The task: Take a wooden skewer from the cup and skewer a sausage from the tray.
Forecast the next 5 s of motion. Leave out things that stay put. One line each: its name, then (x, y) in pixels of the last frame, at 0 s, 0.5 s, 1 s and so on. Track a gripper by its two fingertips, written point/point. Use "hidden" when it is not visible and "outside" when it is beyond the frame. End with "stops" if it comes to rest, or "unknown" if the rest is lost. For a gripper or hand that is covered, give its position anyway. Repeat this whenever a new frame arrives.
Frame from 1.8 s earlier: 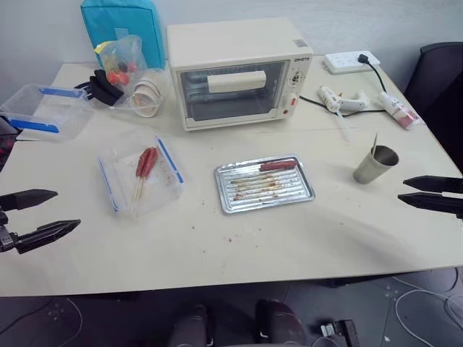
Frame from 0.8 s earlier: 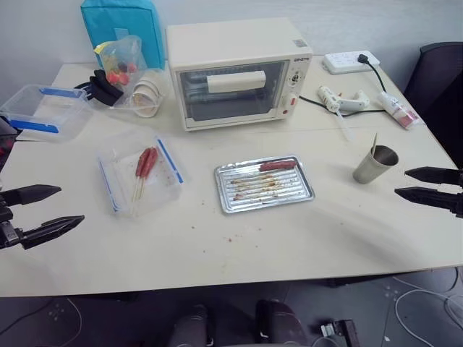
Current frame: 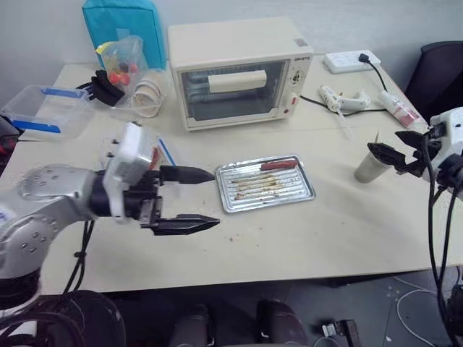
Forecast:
wooden skewer: (372, 156) (376, 157) (378, 157) (417, 104) (305, 119) (277, 135) (268, 144) (263, 151) (262, 149) (261, 147) (258, 142)
left gripper: (216, 178)/(221, 221) (234, 164)/(244, 202) (235, 158)/(245, 197) (240, 160)/(249, 200) (237, 157)/(252, 192) (233, 150)/(256, 178) (237, 146)/(260, 172) (244, 143)/(265, 168) (248, 142)/(263, 156) (247, 140)/(264, 155) (243, 141)/(254, 151)
right gripper: (395, 133)/(367, 145) (384, 136)/(367, 142) (378, 137)/(374, 140) (422, 78)/(418, 82) (318, 86)/(315, 88) (294, 108)/(292, 110) (283, 118)/(282, 121) (276, 126)/(274, 129) (275, 125)/(274, 128) (274, 124)/(273, 127) (274, 120)/(274, 129)

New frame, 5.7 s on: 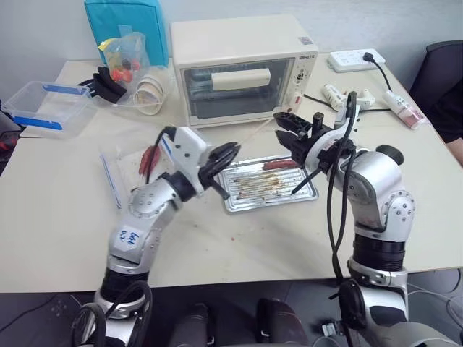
wooden skewer: (253, 134) (236, 145) (235, 159) (236, 172) (232, 171) (227, 170) (237, 176) (243, 179) (237, 183) (237, 183) (244, 182)
red sausage: (281, 165) (281, 165) (281, 165) (281, 165) (283, 162) (286, 159) (287, 178) (283, 183) (282, 181) (280, 181) (271, 184)
left gripper: (237, 143)/(241, 146) (221, 151)/(224, 154) (215, 164)/(218, 168) (213, 176)/(215, 181) (208, 174)/(210, 179) (203, 172)/(205, 177) (211, 177)/(213, 182) (216, 179)/(218, 184) (210, 183)/(212, 188) (211, 181)/(213, 187) (218, 181)/(219, 187)
right gripper: (273, 114)/(275, 132) (278, 126)/(281, 145) (281, 141)/(281, 158) (281, 156)/(280, 173) (285, 155)/(283, 168) (288, 154)/(286, 163) (289, 172)/(288, 182) (285, 177)/(285, 188) (285, 175)/(284, 186) (283, 175)/(282, 186) (273, 179)/(273, 189)

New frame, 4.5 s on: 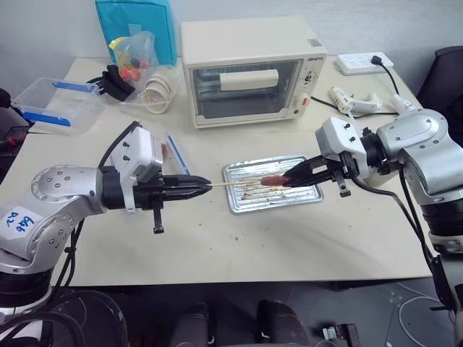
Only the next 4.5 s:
wooden skewer: (237, 183) (244, 182) (232, 183) (235, 181) (239, 183) (246, 186) (204, 160) (150, 147) (139, 164) (147, 169)
red sausage: (280, 181) (271, 184) (279, 181) (277, 181) (269, 180) (270, 185) (226, 151) (162, 132) (144, 148) (150, 152)
left gripper: (211, 181)/(213, 187) (218, 181)/(219, 187) (206, 181)/(208, 187) (209, 179)/(211, 184) (213, 181)/(215, 187) (222, 183)/(223, 189) (185, 164)/(188, 169) (141, 155)/(145, 158) (133, 168)/(142, 168) (137, 169)/(153, 167)
right gripper: (283, 175)/(282, 186) (273, 179)/(273, 189) (281, 175)/(281, 186) (279, 176)/(279, 187) (271, 174)/(271, 185) (259, 175)/(263, 191) (273, 144)/(277, 168) (280, 121)/(283, 148) (280, 115)/(282, 143) (283, 115)/(283, 142)

